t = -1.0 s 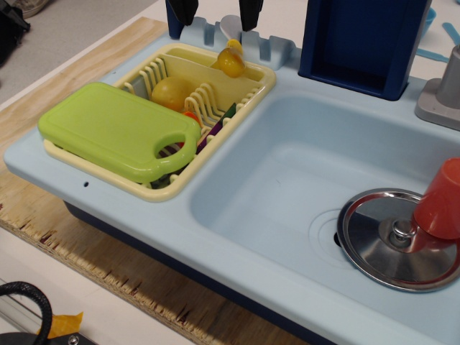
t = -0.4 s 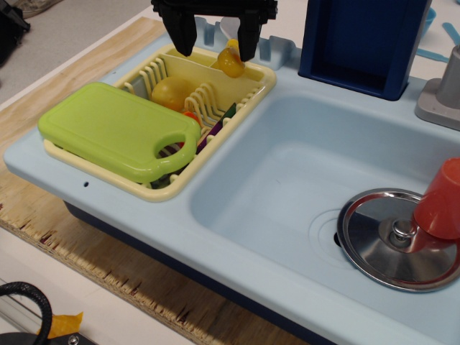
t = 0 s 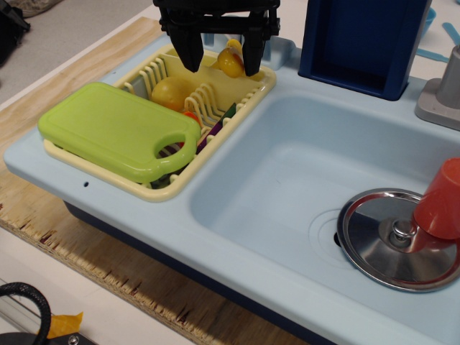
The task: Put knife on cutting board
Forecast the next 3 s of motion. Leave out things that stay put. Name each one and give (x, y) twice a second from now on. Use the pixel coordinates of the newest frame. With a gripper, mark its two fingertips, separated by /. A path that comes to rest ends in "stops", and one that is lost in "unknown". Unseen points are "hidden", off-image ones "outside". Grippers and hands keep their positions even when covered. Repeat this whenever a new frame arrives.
yellow-handled toy knife: (231, 47) (226, 46) (241, 55) (200, 74) (157, 91) (144, 103) (130, 115)
black robot gripper: (193, 72)/(251, 76) (199, 70)/(241, 73) (224, 77)/(253, 80) (186, 100)/(218, 100) (142, 121)/(178, 117) (121, 130)/(164, 122) (99, 140)/(150, 127)

